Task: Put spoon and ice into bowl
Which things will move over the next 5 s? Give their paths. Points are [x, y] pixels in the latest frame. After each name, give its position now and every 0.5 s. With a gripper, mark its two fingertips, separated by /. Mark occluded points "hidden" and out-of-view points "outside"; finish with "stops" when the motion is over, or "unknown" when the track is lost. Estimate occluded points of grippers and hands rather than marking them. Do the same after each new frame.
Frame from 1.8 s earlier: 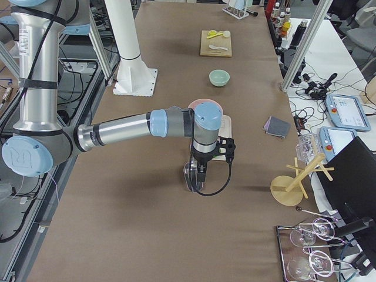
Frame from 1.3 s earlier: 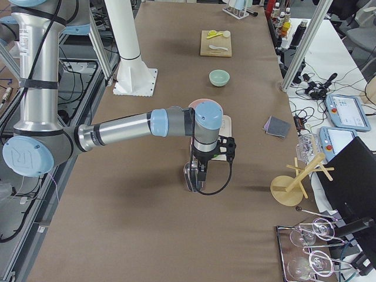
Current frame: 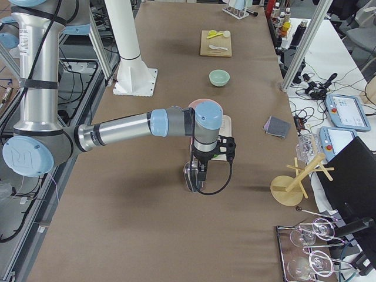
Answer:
robot's left gripper: outside outside outside [222, 4]/[220, 10] [223, 16]/[221, 22] [220, 34]/[218, 40] [219, 41]/[218, 47] [220, 43]/[219, 49] [220, 44]/[219, 49] stops
robot's right gripper: [202, 159]/[202, 178] [203, 158]/[202, 177] [208, 148]/[210, 167] [212, 139]/[217, 158] [218, 126]/[223, 143] [220, 117]/[225, 133] [220, 108]/[224, 122] [220, 101]/[223, 115] [221, 98]/[224, 112] stops

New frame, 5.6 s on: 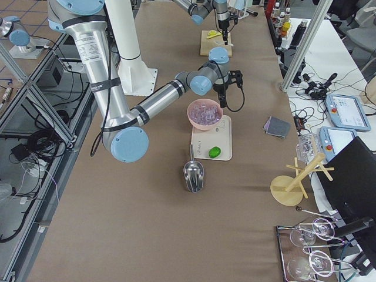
white spoon: [223, 44] [228, 46] [225, 54] [223, 61] [223, 65] [223, 66] [224, 67] [224, 68] [223, 69] [223, 72] [222, 74]
clear ice cube: [209, 116] [209, 116] [209, 116] [209, 116] [209, 116] [209, 116] [210, 115] [211, 111] [214, 104] [215, 96] [217, 88]
robot's left gripper: [225, 43]/[225, 44] [230, 44]/[231, 45] [227, 53]/[227, 53] [225, 62]/[225, 63] [225, 64]/[225, 65] [225, 65]/[226, 66] [225, 65]/[226, 66] [226, 66]/[226, 67] [225, 68]/[225, 68] [225, 71]/[225, 72] [228, 66]/[229, 69]
robot's right gripper: [220, 94]/[223, 107] [215, 96]/[218, 108] [212, 102]/[214, 112] [210, 107]/[212, 117] [208, 108]/[209, 116] [207, 109]/[209, 116] [209, 111]/[210, 115] [211, 109]/[211, 112] [213, 101]/[214, 105] [216, 95]/[217, 98] [218, 87]/[219, 90]

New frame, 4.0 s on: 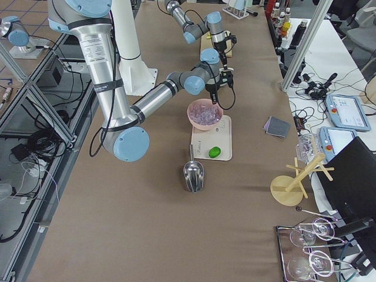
clear ice cube: [214, 103] [216, 95] [217, 87] [217, 80] [218, 79] [218, 77] [219, 79] stops
robot's left gripper: [225, 68]/[225, 69] [225, 71]/[225, 72] [229, 65]/[230, 68] [235, 42]/[235, 46] [233, 27]/[233, 31] [232, 25]/[232, 29] [233, 24]/[233, 28] [234, 17]/[233, 21] [232, 4]/[230, 9] [225, 3]/[224, 8] outside/[217, 4]
robot's right gripper: [214, 101]/[214, 104] [216, 94]/[217, 97] [218, 86]/[219, 89] [219, 76]/[219, 79] [223, 71]/[223, 74] [221, 72]/[220, 76] [221, 64]/[220, 74] [225, 80]/[226, 92] [219, 117]/[223, 132] [209, 151]/[212, 169] [206, 162]/[210, 181]

